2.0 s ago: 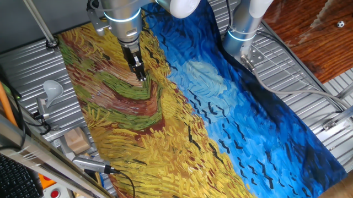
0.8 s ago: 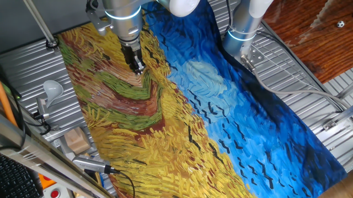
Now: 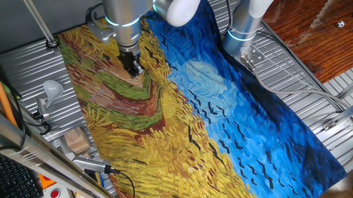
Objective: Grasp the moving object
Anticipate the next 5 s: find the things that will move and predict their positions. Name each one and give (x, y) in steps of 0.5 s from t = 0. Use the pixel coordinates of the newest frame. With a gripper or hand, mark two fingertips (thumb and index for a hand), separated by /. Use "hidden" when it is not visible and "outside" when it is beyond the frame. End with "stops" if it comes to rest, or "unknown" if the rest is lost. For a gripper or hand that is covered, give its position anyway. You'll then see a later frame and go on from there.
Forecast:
yellow and pink octopus toy: hidden (230, 189) (195, 157) (194, 153) (193, 152) (191, 152) (190, 151) (188, 151) (186, 150) stops
human hand: outside (235, 187)/(235, 180) (208, 155)/(207, 148) (232, 152)/(234, 142) outside outside outside outside outside outside outside
gripper: (133, 77)/(133, 77) (125, 78)/(125, 78) (118, 80)/(118, 80) (117, 84)/(117, 84) (117, 84)/(117, 84) (117, 84)/(117, 84) (117, 84)/(117, 84) (125, 97)/(125, 97) (134, 110)/(134, 110) (135, 112)/(135, 112) (154, 126)/(154, 126)

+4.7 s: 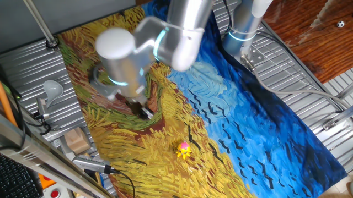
yellow and pink octopus toy: (184, 150) (183, 150) (181, 150) (180, 149) (179, 149) (177, 149) (176, 149) (175, 150) stops
gripper: (140, 116)/(140, 116) (156, 128)/(156, 128) (157, 128)/(157, 128) (159, 130)/(159, 130) (167, 137)/(164, 135) (170, 138)/(159, 130) (175, 139)/(158, 129) (186, 148)/(166, 134) (185, 154)/(169, 142) (184, 154)/(170, 143) (180, 154)/(170, 146)

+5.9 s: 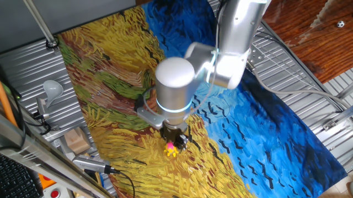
yellow and pink octopus toy: (171, 148) (169, 142) (166, 135) (164, 129) (156, 112) (154, 106) (147, 104) (140, 101) stops
gripper: (178, 148)/(169, 142) (173, 134)/(163, 129) (172, 132)/(163, 128) (170, 128)/(161, 123) (161, 110)/(152, 106) (159, 105)/(150, 102) (150, 103)/(142, 98) (145, 100)/(136, 96) (145, 102)/(136, 98) (145, 102)/(137, 99) (150, 101)/(134, 95)

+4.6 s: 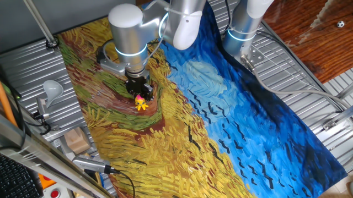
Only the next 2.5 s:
gripper: (145, 102)/(136, 99) (151, 100)/(135, 95) (150, 90)/(133, 85) (148, 89)/(135, 85) (143, 88)/(142, 87) (137, 83)/(137, 83)

